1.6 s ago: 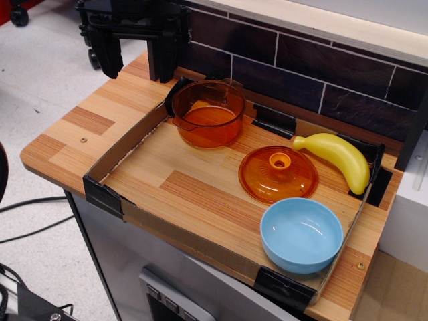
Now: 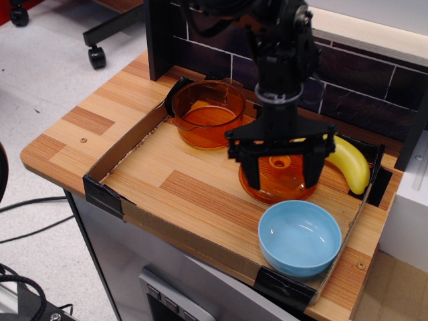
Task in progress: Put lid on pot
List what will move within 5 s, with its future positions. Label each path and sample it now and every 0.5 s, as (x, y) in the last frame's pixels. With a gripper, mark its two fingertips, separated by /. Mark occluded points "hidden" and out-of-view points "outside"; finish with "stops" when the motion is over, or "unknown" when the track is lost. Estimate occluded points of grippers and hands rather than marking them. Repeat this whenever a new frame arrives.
transparent orange lid: (279, 175) (281, 174) (283, 172) (280, 167) (260, 146) (239, 125) (222, 109) (213, 101) (206, 98) (204, 97) (207, 98)
black robot gripper: (255, 188)/(310, 187) (261, 181)/(307, 180) (268, 175)/(305, 173) (269, 165)/(298, 163) (247, 142)/(276, 140) (226, 119)/(254, 117) (209, 103)/(237, 101) (201, 98)/(228, 95) (193, 94)/(220, 90) (191, 92)/(217, 89) (195, 94)/(221, 91)

